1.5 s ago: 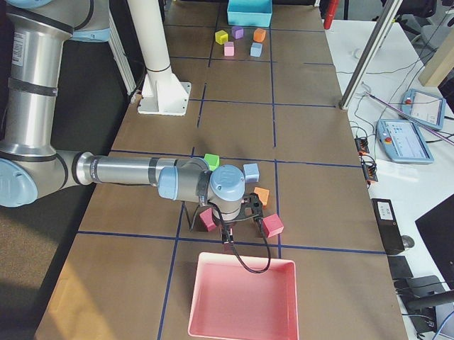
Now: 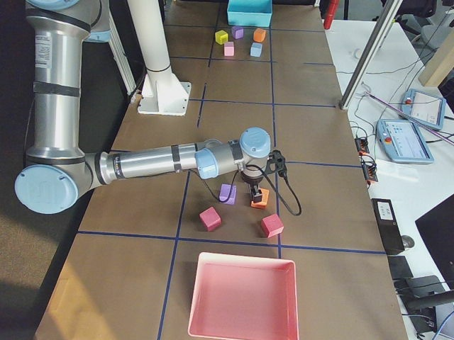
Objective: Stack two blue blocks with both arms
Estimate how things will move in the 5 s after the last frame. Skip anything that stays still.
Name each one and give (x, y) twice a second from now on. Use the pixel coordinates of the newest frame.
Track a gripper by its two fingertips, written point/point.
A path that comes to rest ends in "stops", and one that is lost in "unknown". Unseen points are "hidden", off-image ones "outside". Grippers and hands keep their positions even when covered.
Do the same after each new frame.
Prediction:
light blue block: hidden hidden hidden (251, 173) (252, 172) (255, 160) (260, 121) (256, 113) (251, 104) (247, 97) (247, 97)
robot's right gripper: (248, 177)/(255, 198) (251, 162)/(257, 180) (253, 160)/(258, 177) (249, 167)/(254, 182) (248, 168)/(253, 183) (253, 161)/(256, 170) (260, 112)/(260, 120) (251, 94)/(250, 100) (247, 96)/(247, 102) (248, 94)/(247, 102) (263, 90)/(263, 101)

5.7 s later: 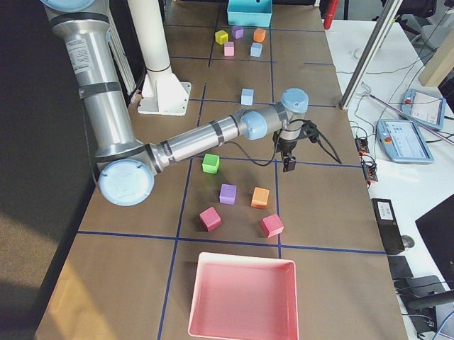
light blue block: (256, 50) (256, 50) (256, 50) (256, 50) (256, 49) (258, 50) (262, 53) (266, 57) (255, 74) (252, 80) (250, 84)
robot's left gripper: outside/(257, 5) (257, 24)/(256, 30) (256, 39)/(255, 46) (258, 43)/(256, 50) (259, 45)/(256, 52) (260, 50)/(258, 55) (260, 54)/(260, 58) (267, 60)/(267, 64) (257, 76)/(257, 81) (253, 85)/(251, 91) (252, 87)/(251, 93)
robot's right gripper: (278, 152)/(286, 169) (246, 197)/(254, 219) (242, 200)/(250, 222) (242, 200)/(250, 222) stops

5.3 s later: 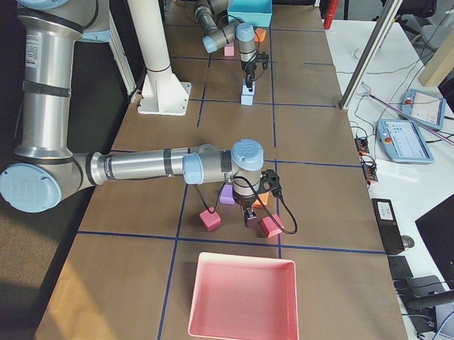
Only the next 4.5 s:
robot's left gripper: (251, 87)/(250, 93) (250, 88)/(248, 94) (257, 71)/(254, 80) (267, 29)/(263, 37) outside/(258, 3) outside stops

